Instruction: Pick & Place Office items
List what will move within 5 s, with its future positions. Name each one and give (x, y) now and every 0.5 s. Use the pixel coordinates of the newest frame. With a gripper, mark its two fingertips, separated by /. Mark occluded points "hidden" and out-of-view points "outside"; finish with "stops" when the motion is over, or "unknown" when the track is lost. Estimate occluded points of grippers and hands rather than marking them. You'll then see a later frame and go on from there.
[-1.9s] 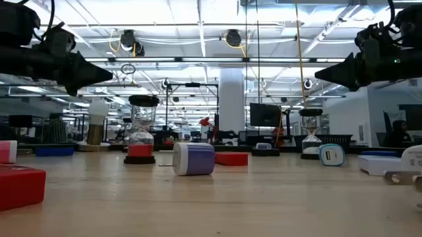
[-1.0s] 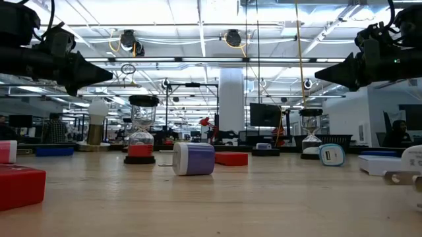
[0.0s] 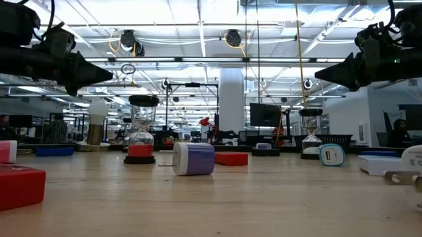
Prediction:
robot's left gripper: (113, 77)/(113, 76) (113, 77)/(113, 76) (113, 77)/(113, 76) (113, 77)/(113, 76) (113, 77)/(113, 76) (114, 62)/(114, 61) (117, 62)/(117, 61) (128, 71)/(128, 70) (131, 87)/(130, 86) stops
robot's right gripper: (316, 88)/(316, 88) (316, 88)/(316, 88) (316, 88)/(316, 88) (316, 88)/(316, 88) (316, 88)/(316, 88) (316, 88)/(316, 88) (316, 88)/(316, 88) (315, 77)/(315, 77) (316, 47)/(316, 47) (290, 76)/(290, 76) (251, 67)/(251, 67)

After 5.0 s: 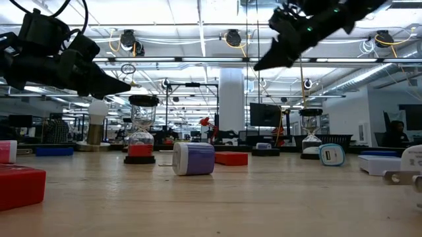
robot's left gripper: (131, 88)/(131, 87) (131, 87)/(131, 86) (131, 87)/(130, 87) (132, 78)/(132, 77) (131, 84)/(131, 84) (130, 91)/(130, 91) (130, 88)/(130, 88) (130, 88)/(130, 88) stops
robot's right gripper: (251, 67)/(251, 67) (236, 74)/(236, 74) (260, 81)/(260, 81) (260, 101)/(262, 101) (263, 134)/(259, 129) (260, 141)/(252, 136) (266, 150)/(257, 145) (268, 155)/(262, 151) (264, 152)/(263, 149) (260, 150)/(265, 149) (260, 143)/(269, 141)

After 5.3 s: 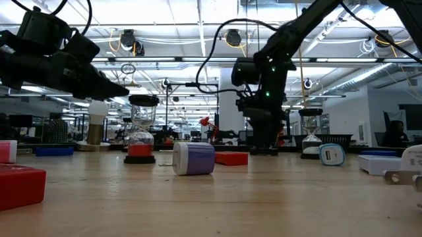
small black box: (264, 152) (264, 152) (266, 130) (286, 86) (317, 52) (365, 25) hidden hidden hidden hidden hidden
robot's right gripper: (258, 151)/(266, 149) (260, 157)/(266, 156) (260, 130)/(267, 131) (284, 77)/(292, 82) (299, 53)/(308, 62) (368, 10)/(378, 28) outside outside outside outside outside

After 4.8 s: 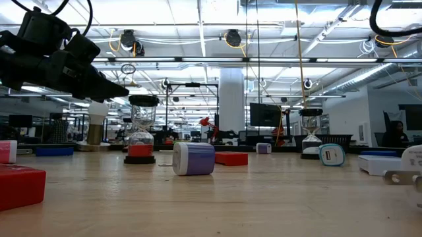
robot's left gripper: (129, 93)/(128, 92) (129, 93)/(128, 92) (129, 92)/(128, 92) (129, 93)/(129, 92) (130, 93)/(129, 93) (132, 82)/(132, 81) (132, 79)/(131, 78) (132, 80)/(131, 80) (130, 85)/(130, 85) (128, 80)/(128, 80) (136, 65)/(134, 63)
robot's right gripper: outside outside outside (387, 29)/(387, 29) (268, 10)/(267, 10) (255, 26)/(255, 27) (251, 43)/(251, 43) (252, 66)/(252, 66) (274, 83)/(276, 84) (279, 84)/(281, 85) (257, 75)/(257, 75)

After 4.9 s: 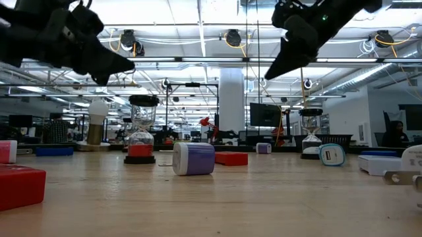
hourglass with red sand: (141, 130) (141, 130) (141, 130) (141, 130) (141, 130) (141, 130) (135, 124) (83, 79) hidden hidden hidden
robot's left gripper: (135, 65)/(134, 64) (130, 53)/(129, 51) (130, 50)/(130, 47) (137, 53)/(136, 39) (143, 97)/(144, 89) (152, 110)/(154, 107) (150, 120)/(149, 120) (109, 69)/(102, 60) outside outside outside
robot's right gripper: (263, 77)/(263, 77) (246, 62)/(246, 62) (244, 52)/(244, 52) (245, 56)/(245, 56) (246, 56)/(246, 56) stops

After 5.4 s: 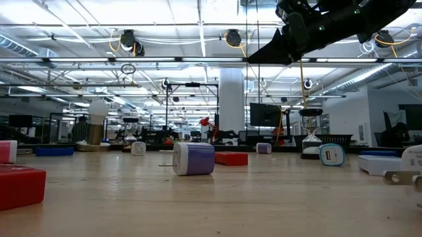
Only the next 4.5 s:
robot's left gripper: outside outside outside outside (136, 39)/(134, 37) (147, 74)/(147, 73) (154, 82)/(154, 81) (152, 88)/(152, 88) (152, 91)/(152, 90) (151, 93)/(151, 93)
robot's right gripper: (247, 59)/(247, 59) (247, 60)/(247, 60) (247, 60)/(247, 60) (247, 60)/(247, 60) (247, 60)/(247, 60) (245, 52)/(245, 52) (246, 57)/(246, 57) (264, 85)/(264, 85) (265, 107)/(266, 107) (257, 126)/(263, 125)

